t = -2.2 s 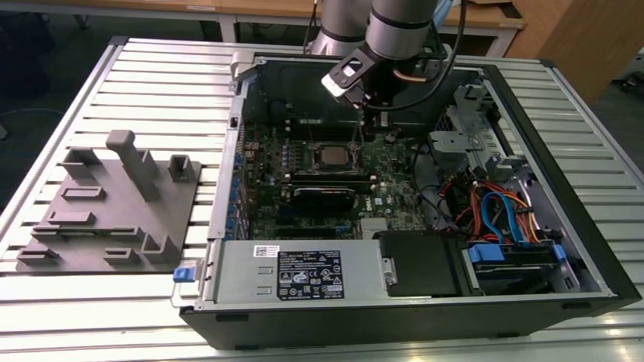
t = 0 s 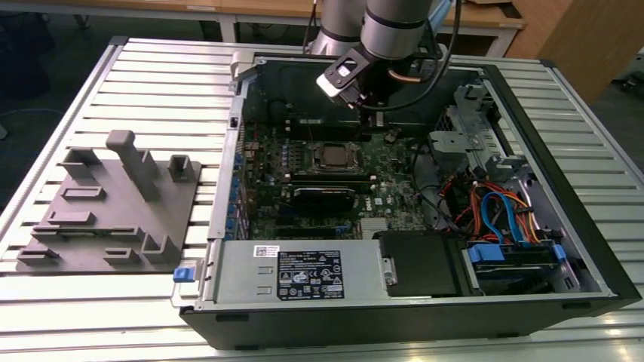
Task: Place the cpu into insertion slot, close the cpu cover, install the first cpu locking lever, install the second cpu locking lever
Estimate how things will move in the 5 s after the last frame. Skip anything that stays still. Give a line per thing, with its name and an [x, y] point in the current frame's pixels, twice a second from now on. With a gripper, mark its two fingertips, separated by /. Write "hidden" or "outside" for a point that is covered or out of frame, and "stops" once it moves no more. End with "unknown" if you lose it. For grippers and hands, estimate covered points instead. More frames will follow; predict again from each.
metal cpu socket cover: [356, 148] [356, 148] [356, 148] [355, 147] [353, 147] [350, 147] [349, 147] [349, 147] [349, 147] [346, 147] [342, 148]
gripper: [360, 144]/[360, 144] [360, 144]/[360, 144] [360, 145]/[360, 144] [356, 146]/[356, 146] [351, 149]/[351, 149] [347, 150]/[347, 150] [347, 150]/[347, 150] [347, 150]/[347, 150] [346, 150]/[346, 150] [343, 150]/[343, 150] [338, 150]/[338, 150]

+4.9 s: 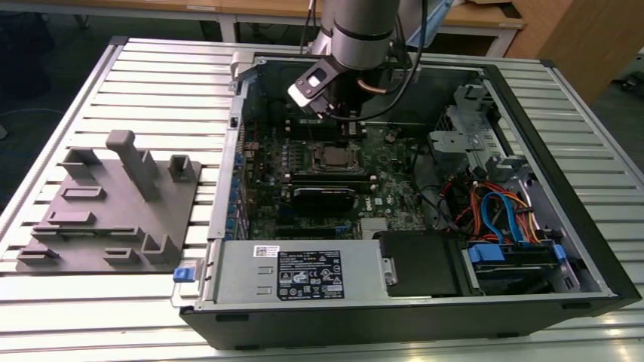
gripper: [339, 150]/[339, 150] [333, 151]/[333, 151] [329, 151]/[329, 151] [324, 153]/[324, 153] [321, 155]/[321, 155] stops

